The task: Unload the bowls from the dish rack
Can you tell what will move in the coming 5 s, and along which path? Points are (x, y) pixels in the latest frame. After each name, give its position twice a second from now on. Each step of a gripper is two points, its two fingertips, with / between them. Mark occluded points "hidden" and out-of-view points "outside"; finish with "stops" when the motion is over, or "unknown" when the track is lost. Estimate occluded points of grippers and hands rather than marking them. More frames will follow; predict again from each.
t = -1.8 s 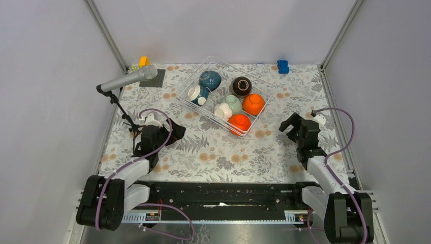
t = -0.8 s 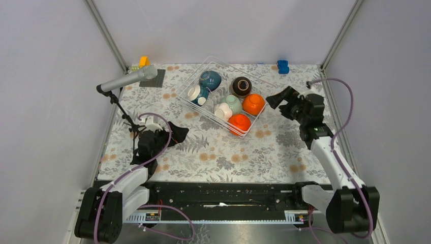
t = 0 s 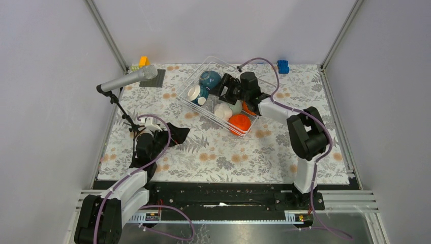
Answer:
teal and white bowl: (198, 95) (198, 95) (196, 94) (193, 92) (192, 92) (192, 92) (192, 92) (191, 87) (207, 87) (243, 93) (277, 104)
robot's right gripper: (209, 92)/(219, 97) (198, 89)/(208, 94) (195, 90)/(201, 95) (194, 87)/(197, 90) (191, 88)/(195, 92) (184, 87)/(190, 91) (184, 89)/(184, 89) (183, 89)/(183, 89) (193, 90)/(193, 90) (231, 98)/(231, 98) (274, 103)/(274, 103)

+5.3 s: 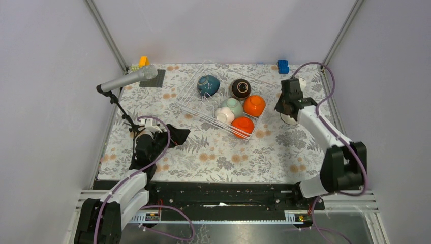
teal and white bowl: (290, 113) (297, 108) (294, 103) stops
robot's right gripper: (280, 108)/(280, 108) (285, 104)/(285, 104) (281, 99)/(291, 104) (276, 87)/(289, 93) (239, 95)/(256, 96) (227, 106)/(243, 105) (224, 114)/(239, 112) (221, 115)/(231, 115) (220, 114)/(226, 114) (220, 112)/(223, 112) (220, 111)/(220, 111)

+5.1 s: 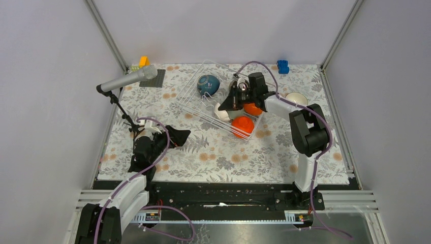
small white patterned bowl: (222, 112) (230, 99) (267, 101) (282, 119) (282, 122) (280, 123) (279, 123) (279, 123) (279, 123) (279, 123) hidden
robot's right gripper: (219, 109)/(219, 109) (227, 95)/(227, 95) (265, 95)/(265, 95) (275, 115)/(275, 115) (275, 119)/(275, 119) (275, 112)/(281, 113) (241, 101)/(257, 100) (224, 103)/(241, 99) (209, 87)/(226, 86) (213, 75)/(226, 83) (209, 76)/(221, 84)

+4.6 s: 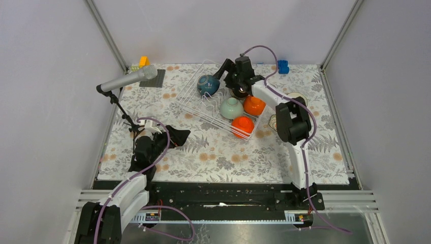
robot's right gripper: (213, 77)/(225, 85) (208, 77)/(220, 85) (206, 77)/(218, 84) (205, 81)/(213, 85) (205, 83)/(210, 86) (204, 82)/(206, 84) (205, 80)/(206, 82) (205, 77)/(207, 81) (202, 76)/(206, 80) (198, 74)/(203, 76) (200, 76)/(200, 76)

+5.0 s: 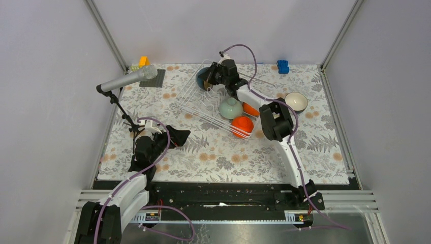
dark blue bowl with tan interior: (205, 79) (205, 72) (257, 90) (305, 113) (306, 131) stops
robot's right gripper: (200, 77)/(200, 77) (198, 70)/(198, 70) (242, 87)/(242, 87) (290, 110)/(290, 110) (296, 125)/(296, 125) (293, 121)/(298, 125) (289, 106)/(306, 117) (252, 106)/(269, 107) (240, 121)/(255, 119) (241, 122)/(250, 120) (239, 119)/(250, 117)

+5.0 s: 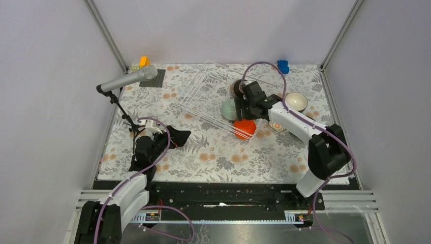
small white patterned bowl: (279, 123) (279, 123) (279, 123) (279, 123) (279, 123) (279, 123) (279, 123) (279, 123) (283, 123) (289, 121) (290, 120)
pale green bowl: (232, 109) (232, 109) (232, 109) (232, 109) (232, 109) (232, 109) (232, 109) (238, 109) (248, 105) (255, 103) (255, 104)
white wire dish rack: (228, 100) (228, 100) (228, 100) (228, 100) (228, 100) (228, 100) (228, 100) (233, 100) (242, 98) (250, 95) (251, 95)
dark brown bowl: (241, 89) (241, 89) (241, 89) (241, 89) (241, 89) (241, 89) hidden hidden (256, 86) (261, 83) (262, 83)
orange bowl: hidden hidden (256, 106) (256, 106) (256, 106) (256, 106) (256, 106) (260, 107) (269, 104) (277, 101) (277, 100)
red-orange bowl: (244, 128) (244, 128) (244, 128) (244, 128) (244, 128) (244, 128) (245, 128) (251, 129) (259, 125) (267, 122) (269, 121)
robot's left gripper: (178, 132)/(190, 131) (178, 132)/(190, 131) (178, 132)/(190, 131) (180, 132)/(191, 131) (180, 131)/(191, 131) (179, 131)/(191, 130) (179, 131)/(191, 130) (179, 131)/(191, 130) (179, 131)/(191, 130) (182, 132)/(192, 131) (200, 119)/(210, 117)
robot's right gripper: (238, 118)/(251, 116) (234, 120)/(252, 115) (229, 112)/(245, 105) (226, 113)/(239, 102) (227, 114)/(238, 102) (226, 112)/(238, 100) (229, 102)/(237, 97) (236, 103)/(242, 101) (248, 97)/(251, 97) (254, 94)/(256, 95) (251, 97)/(257, 98)

